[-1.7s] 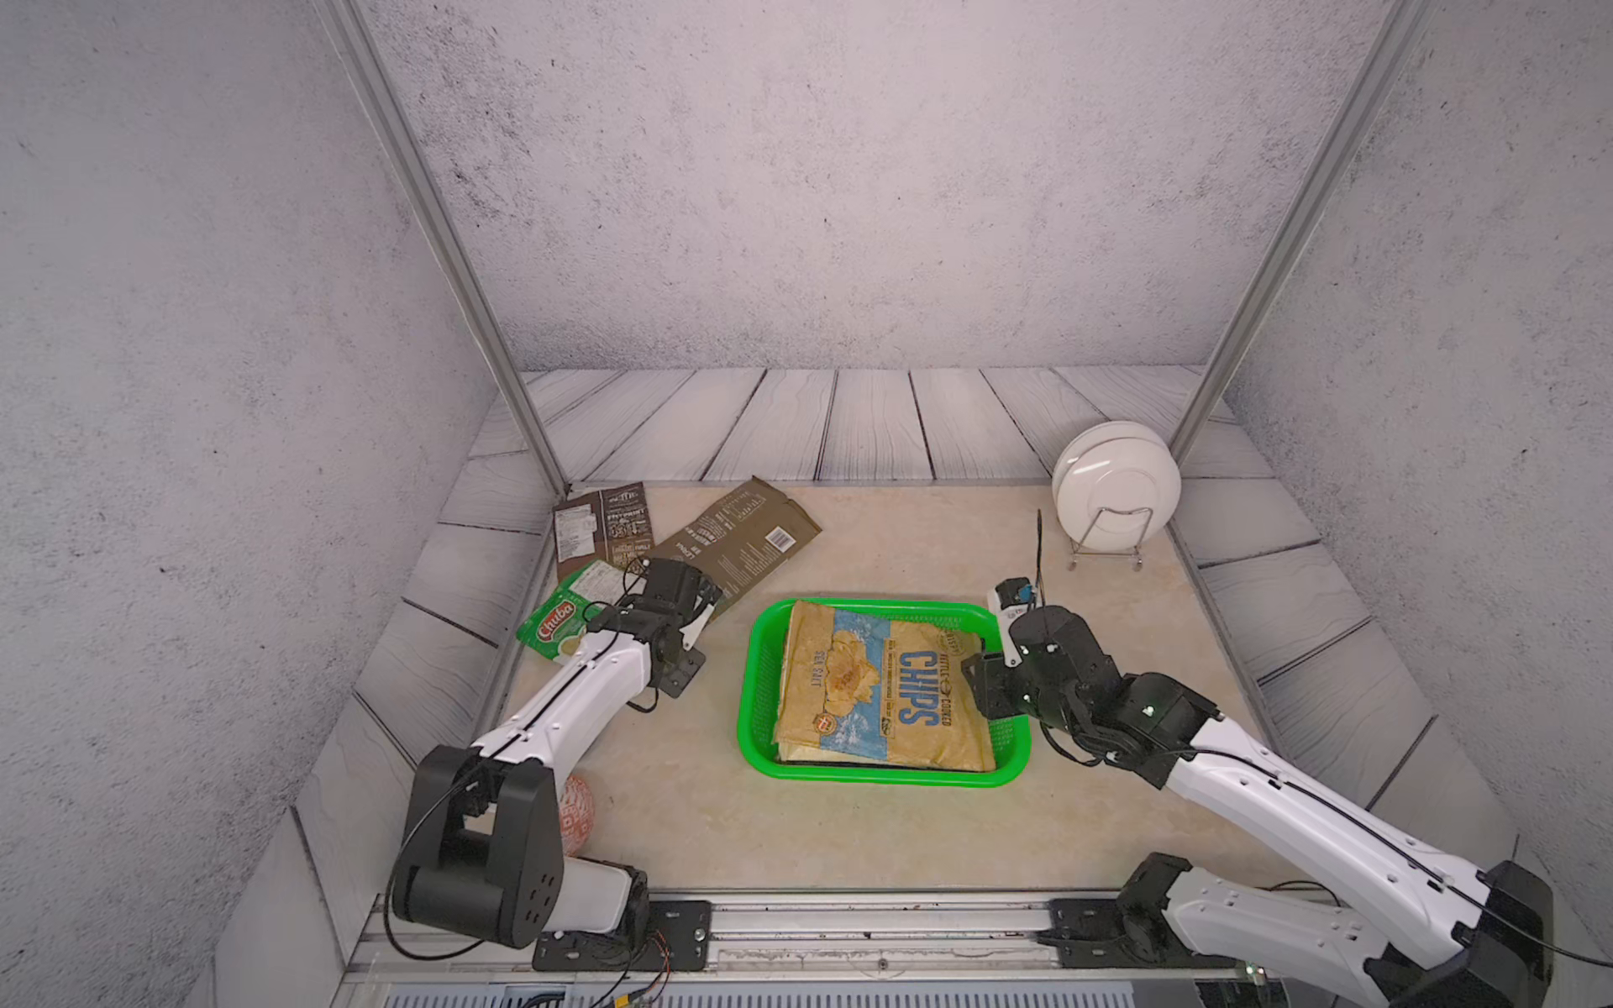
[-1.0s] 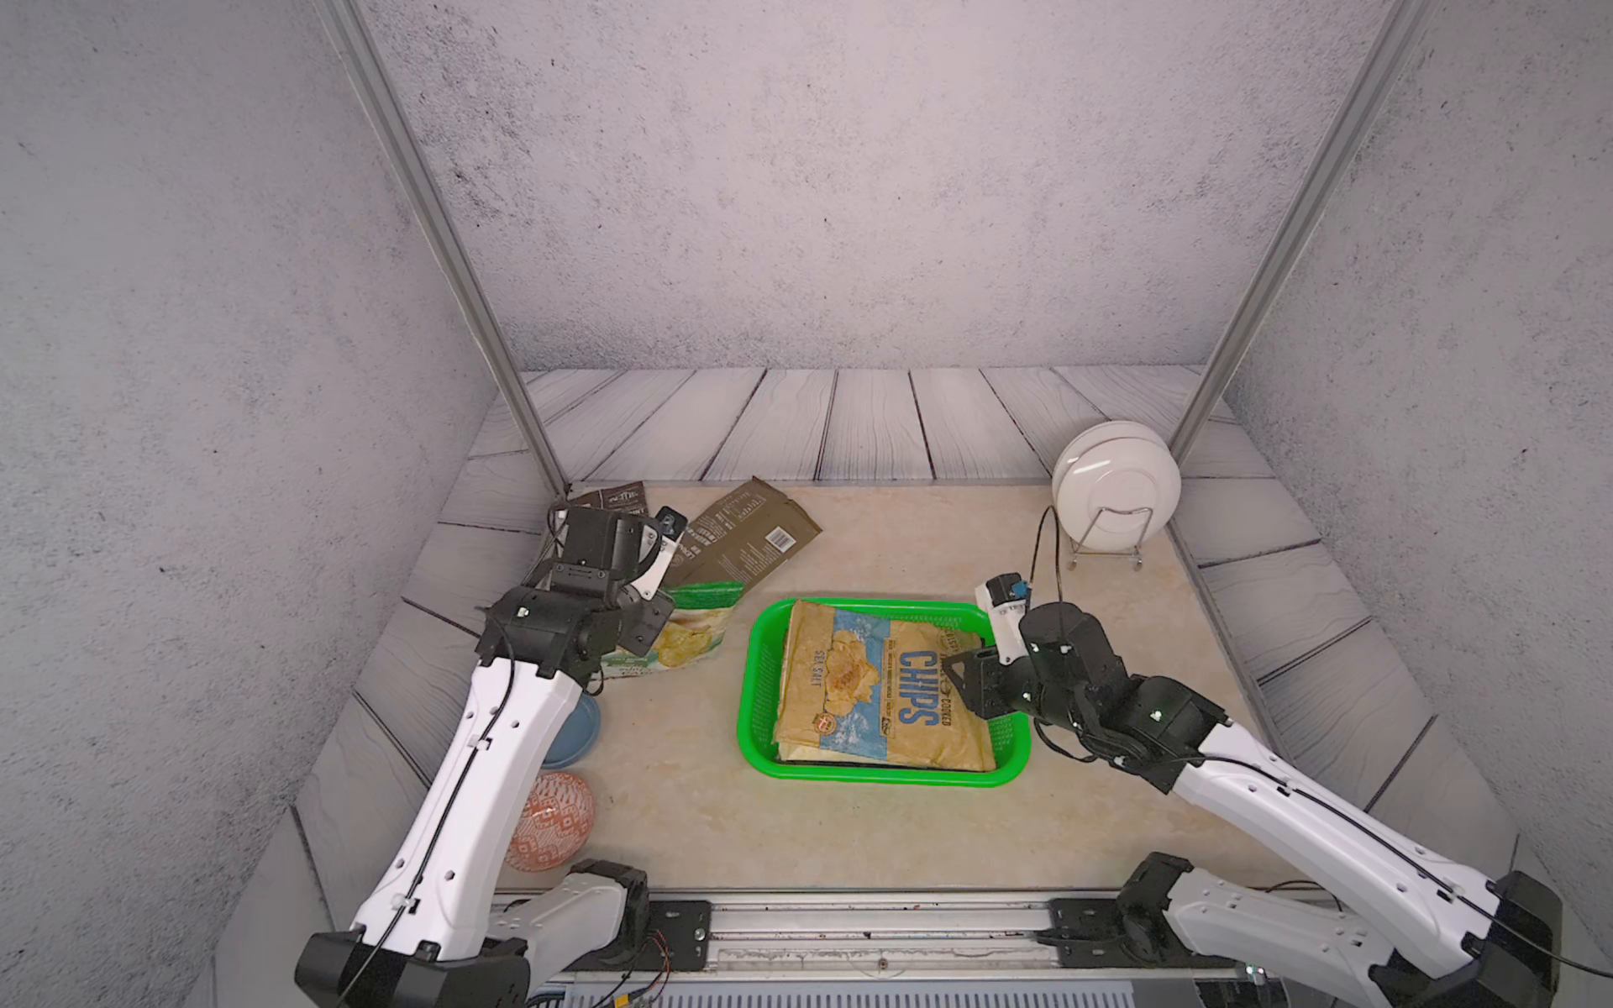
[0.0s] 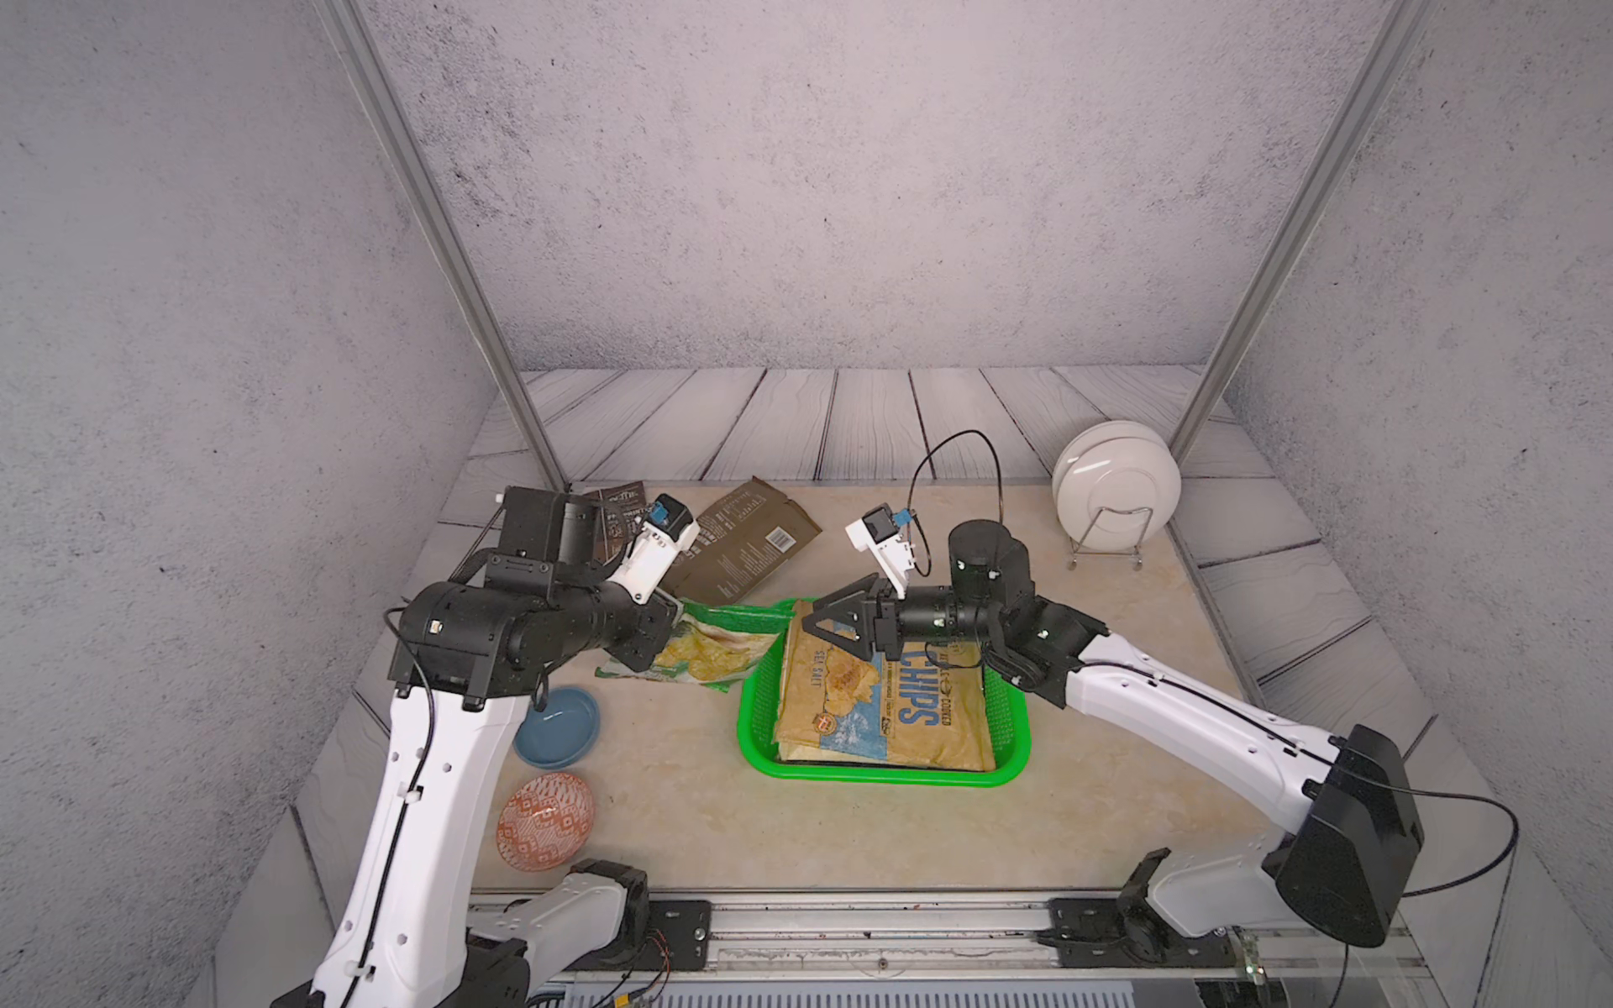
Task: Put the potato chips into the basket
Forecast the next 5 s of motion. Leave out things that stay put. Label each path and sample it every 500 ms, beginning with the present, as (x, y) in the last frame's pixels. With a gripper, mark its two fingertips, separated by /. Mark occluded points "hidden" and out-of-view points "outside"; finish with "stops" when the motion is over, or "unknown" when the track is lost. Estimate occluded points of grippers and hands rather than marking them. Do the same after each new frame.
green and white Chuba chips bag: (701, 643) (701, 649) (701, 656) (701, 663) (722, 625) (767, 583) (799, 577) (804, 601) (793, 607) (785, 627) (829, 653)
robot's left gripper: (675, 607)/(676, 608) (684, 617)/(685, 618) (689, 622)/(690, 623) (674, 609)/(690, 620) (587, 543)/(669, 576) (565, 580)/(643, 590) (603, 666)/(672, 674) stops
robot's right gripper: (803, 625)/(814, 609) (761, 636)/(772, 614) (736, 637)/(748, 614) (730, 632)/(731, 631) (746, 602)/(747, 601) (803, 557)/(804, 557) (818, 563)/(819, 564) (819, 592)/(821, 593) (807, 590)/(807, 592) (789, 606)/(789, 608) (860, 637)/(861, 640)

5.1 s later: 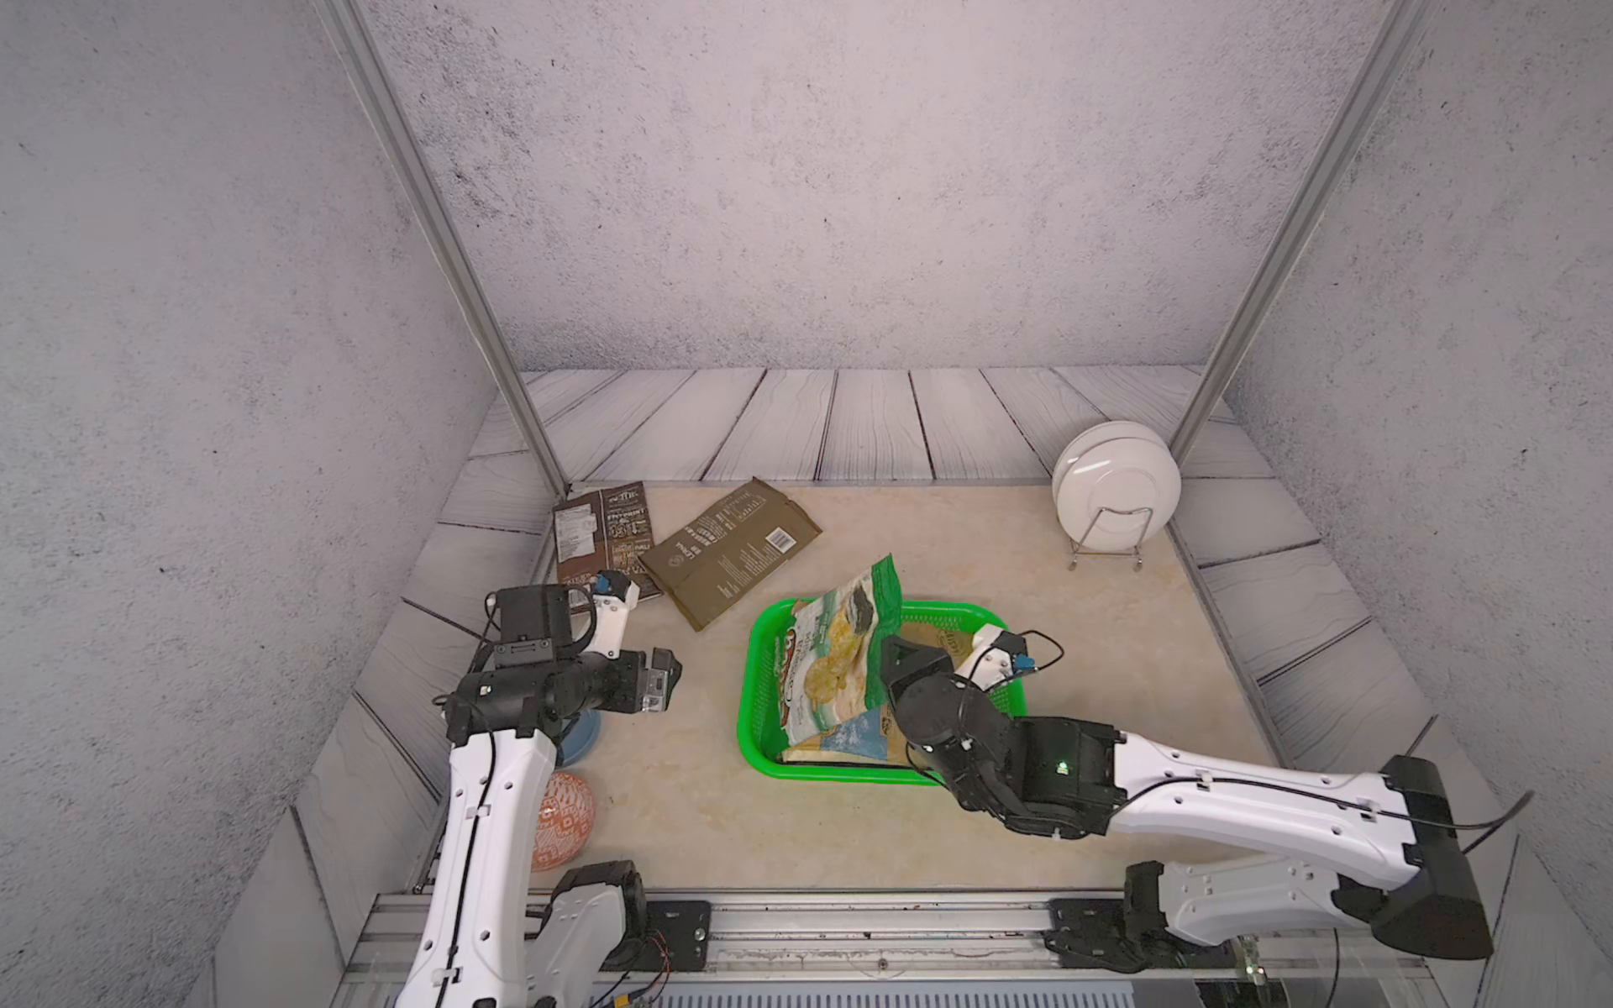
green and white Chuba chips bag: (839, 658) (862, 690) stops
olive-brown chips bag: (733, 552) (733, 552) (733, 552) (733, 552) (733, 552) (735, 551) (738, 552) (737, 536) (763, 517) (835, 581) (884, 670)
robot's left gripper: (611, 662)/(678, 670) (612, 662)/(679, 670) (612, 662)/(679, 670) (624, 617)/(681, 617) (669, 599)/(708, 592) (669, 601)/(709, 591) (687, 589)/(705, 583) (688, 562)/(692, 561) (683, 518)/(687, 518) (773, 622)/(777, 625) (816, 665)/(819, 668)
robot's right gripper: (888, 637)/(891, 649) (965, 631)/(998, 647) (884, 645)/(936, 643) (898, 630)/(947, 632) (901, 629)/(946, 628) (908, 637)/(952, 637) (912, 633)/(954, 634) (913, 632)/(951, 632) (933, 641)/(972, 638) (1002, 632)/(1048, 632) (1004, 645)/(1051, 645)

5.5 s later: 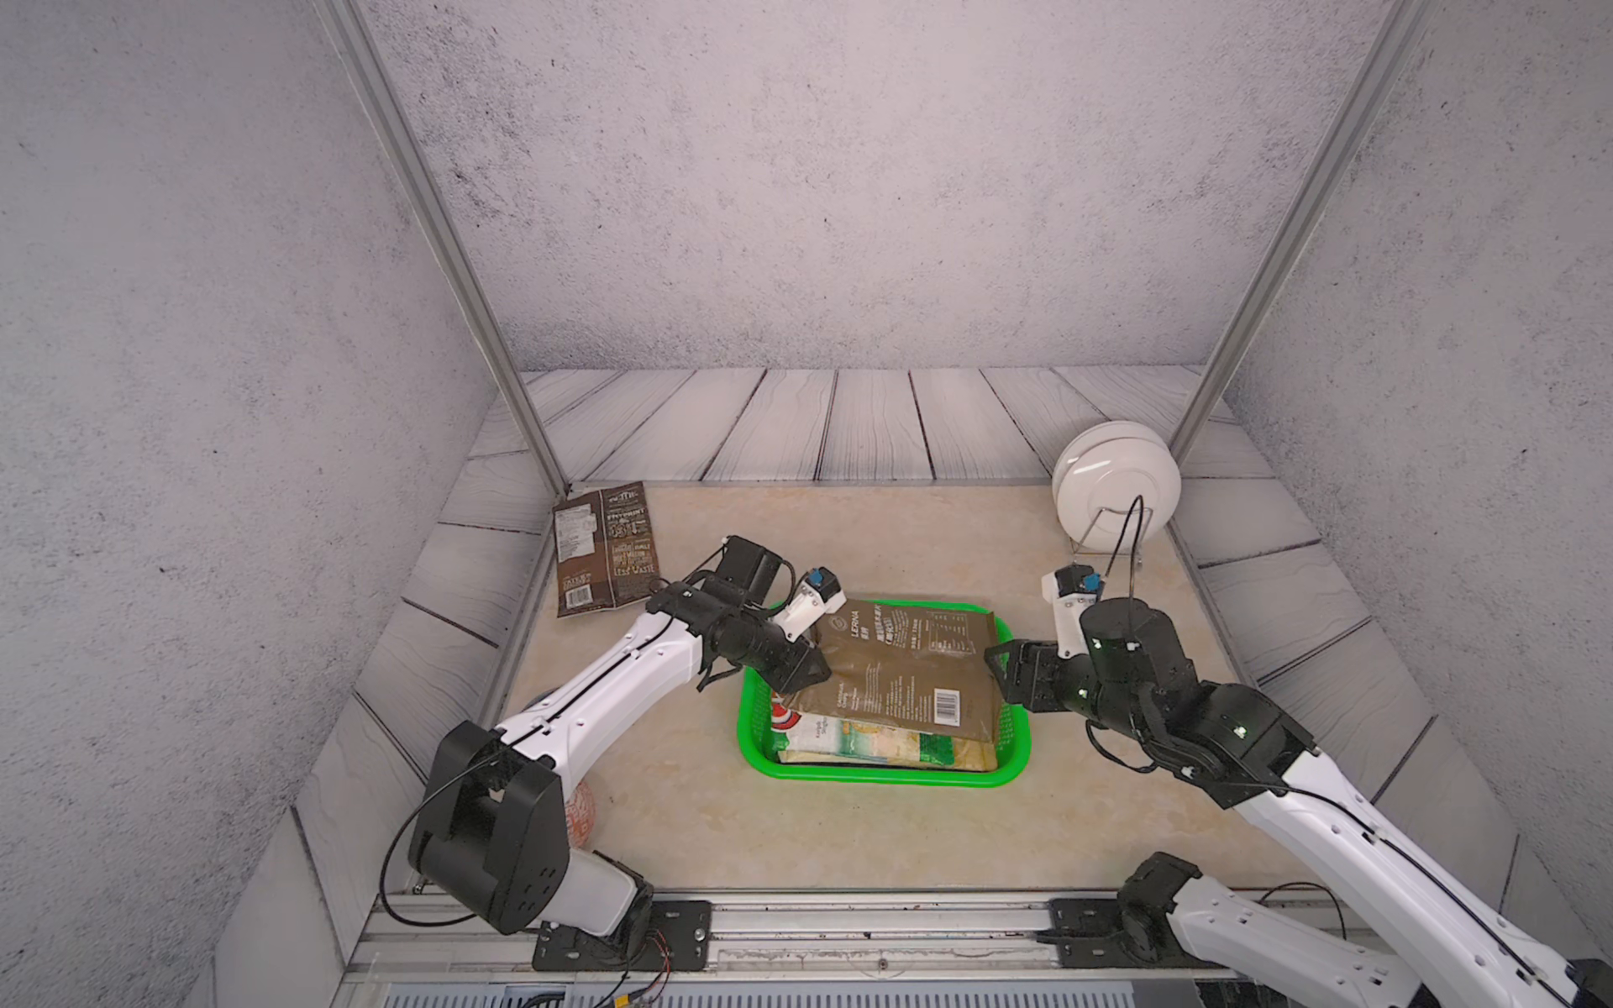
robot's left gripper: (816, 663)/(829, 675) (792, 640)/(823, 683) (821, 603)/(848, 635) (804, 639)/(829, 670) (790, 658)/(816, 694) (700, 590)/(739, 621) (653, 577)/(686, 606) (638, 589)/(671, 616) (631, 597)/(664, 625) (633, 596)/(664, 624) (631, 587)/(658, 612)
robot's right gripper: (987, 653)/(1032, 653) (960, 657)/(1004, 659) (953, 670)/(971, 672) (957, 699)/(969, 701) (963, 685)/(990, 687) (975, 654)/(1015, 654) (971, 666)/(1011, 667) (967, 674)/(1006, 675) (961, 672)/(999, 674) (950, 669)/(986, 673) (943, 670)/(977, 675)

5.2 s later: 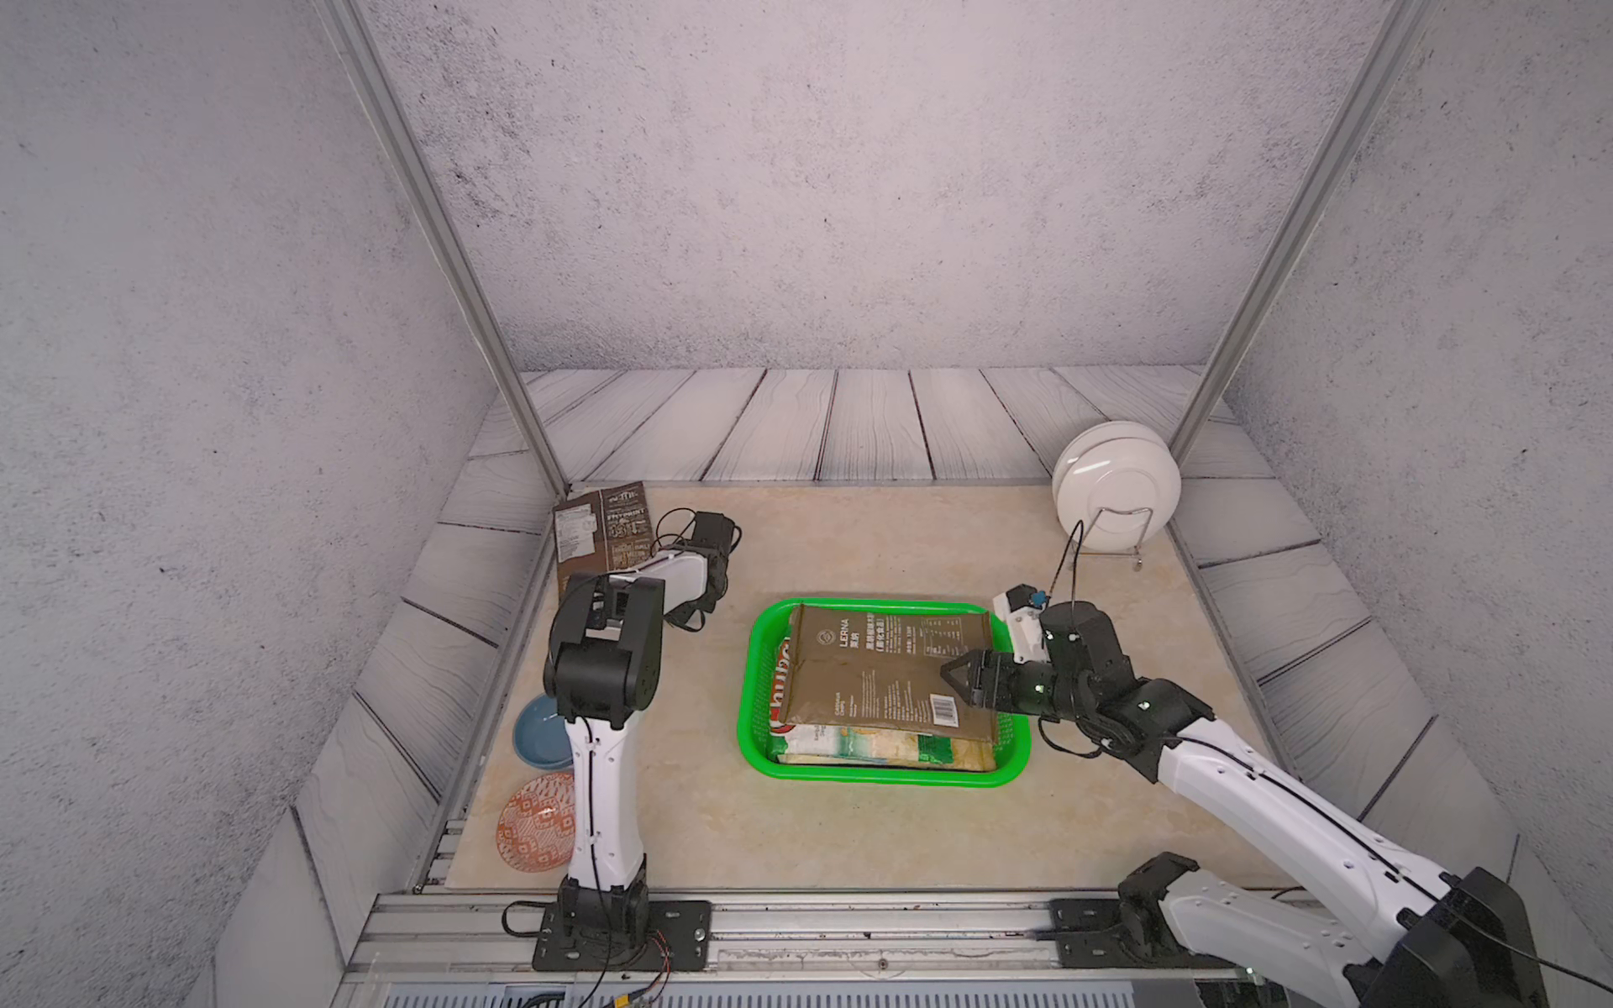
dark brown Kettle chips bag: (605, 547) (602, 547) (601, 547) (607, 543) (641, 533) (700, 563) (732, 581) (764, 600) (771, 597) (766, 627) (812, 663)
robot's left gripper: (631, 582)/(656, 607) (630, 575)/(654, 598) (642, 588)/(652, 597) (648, 593)/(649, 594) (638, 553)/(640, 554) (652, 541)/(654, 542) (683, 550)/(685, 551) (707, 572)/(708, 574) (726, 571)/(727, 573) (750, 591)/(751, 593) (794, 624)/(795, 626)
robot's right gripper: (942, 670)/(977, 676) (942, 668)/(975, 674) (944, 671)/(977, 677) (947, 672)/(979, 677) (949, 672)/(981, 675) (957, 668)/(987, 662) (945, 654)/(972, 645) (925, 641)/(950, 631) (898, 623)/(915, 607) (900, 577)/(910, 570) (901, 581)/(909, 560)

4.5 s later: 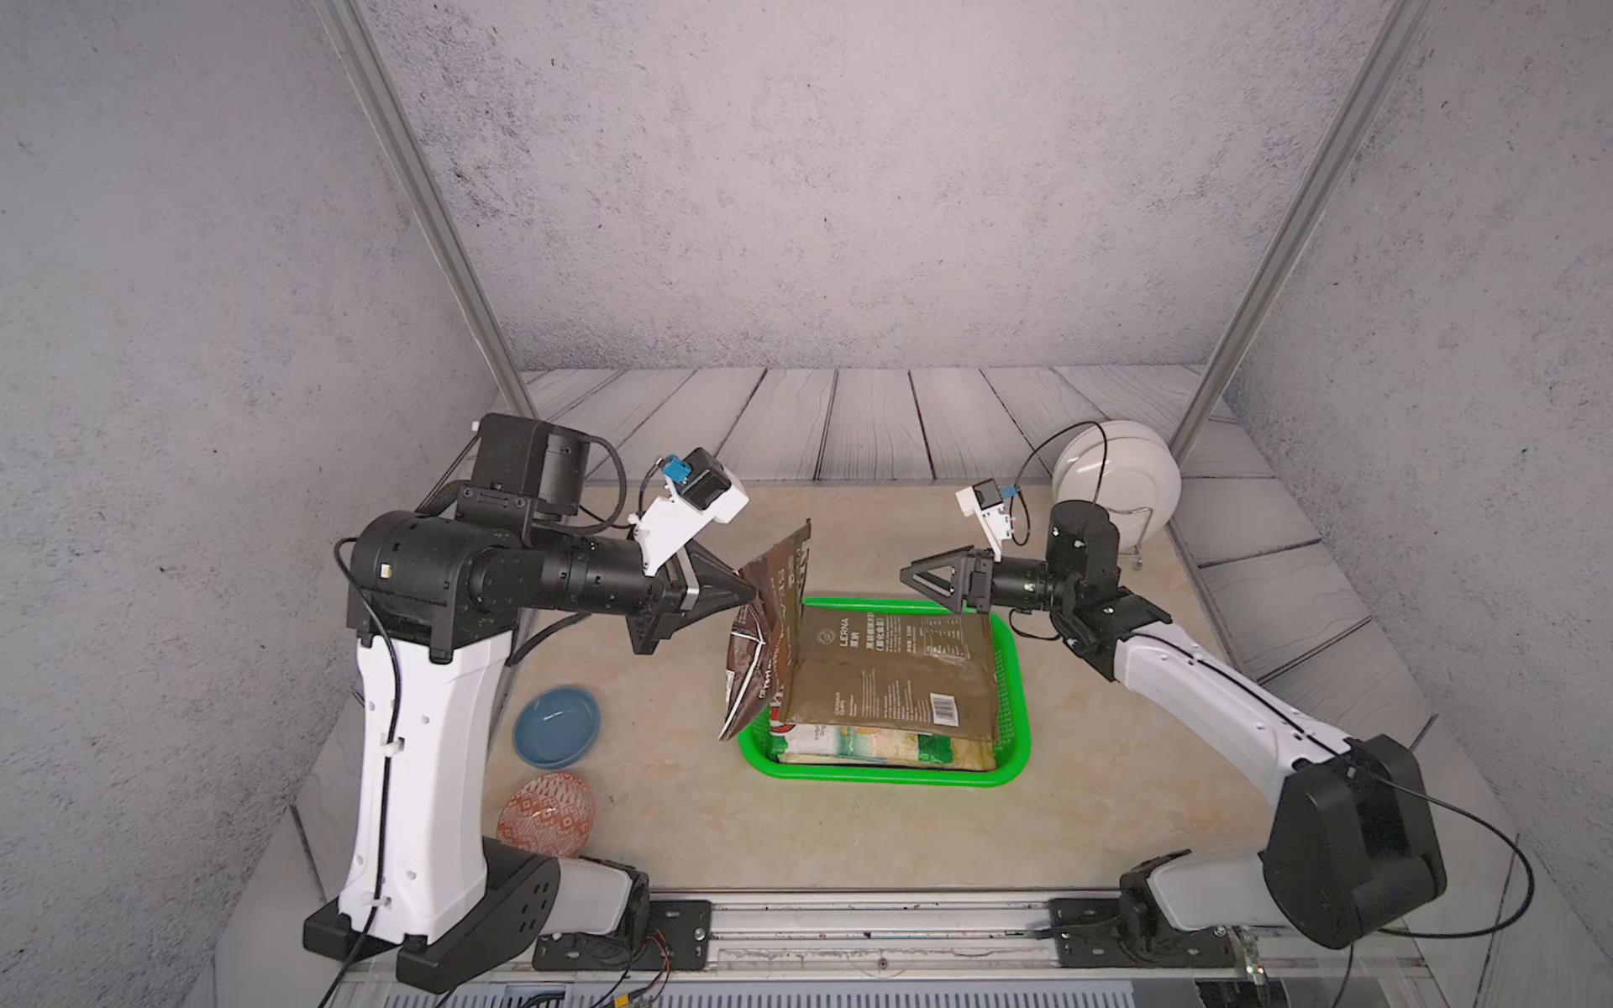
dark brown Kettle chips bag: (766, 627) (812, 663) (827, 666) (819, 676) (817, 672) (837, 678) (864, 688) (890, 698) (882, 689) stops
robot's left gripper: (750, 591)/(751, 593) (794, 624)/(795, 626) (809, 640)/(810, 642) (808, 638)/(808, 640) (787, 643)/(787, 645) (755, 626)/(757, 628) (768, 638)/(770, 640) (772, 658)/(774, 660) (768, 642)/(769, 644) (731, 605)/(766, 630) (745, 602)/(777, 628)
robot's right gripper: (900, 577)/(910, 570) (901, 581)/(909, 560) (894, 599)/(890, 554) (881, 635)/(877, 597) (888, 610)/(888, 608) (936, 605)/(936, 604) (958, 663)/(959, 662) (965, 679)/(966, 678) (946, 646)/(947, 645) (944, 613)/(969, 603) (952, 618)/(977, 612)

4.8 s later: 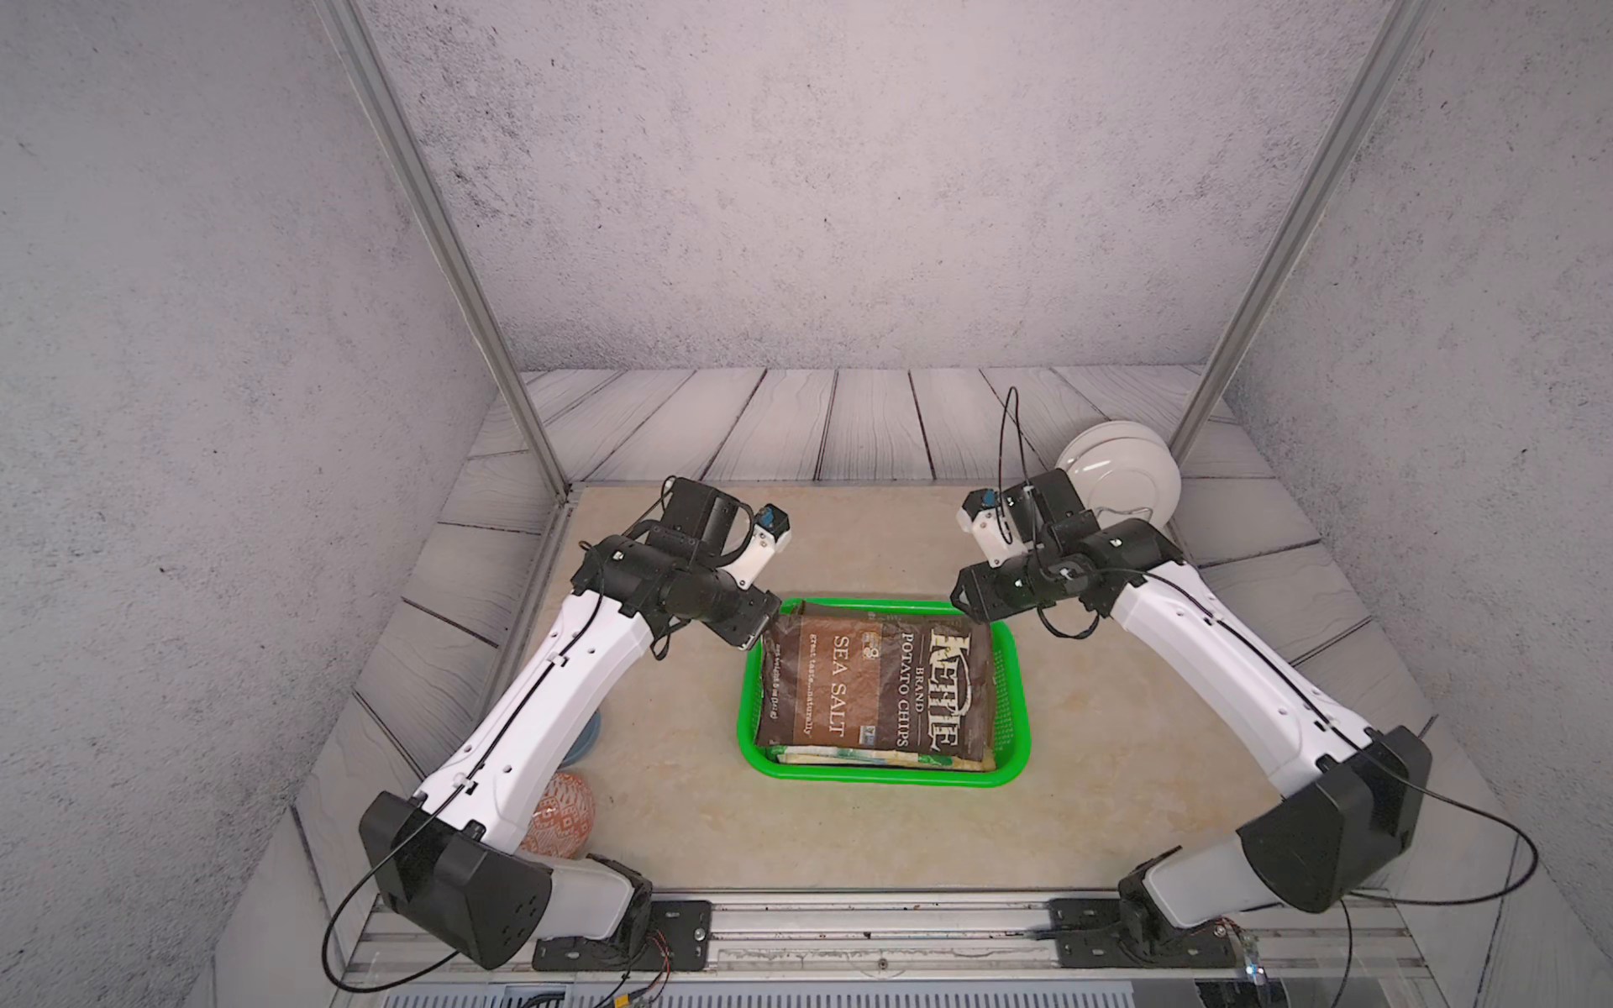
robot's left gripper: (737, 592)/(773, 619) (763, 620)/(782, 643) (774, 638)/(794, 659) (766, 634)/(788, 654) (760, 646)/(782, 667) (749, 632)/(779, 661) (702, 611)/(756, 650) (665, 634)/(725, 661) (645, 636)/(706, 649) (641, 622)/(703, 634) (634, 626)/(695, 630)
robot's right gripper: (951, 602)/(978, 593) (938, 644)/(956, 641) (910, 635)/(928, 636) (897, 639)/(917, 638) (902, 635)/(923, 634) (930, 624)/(952, 623) (973, 632)/(1013, 626) (996, 641)/(1059, 634) (1056, 650)/(1132, 656) stops

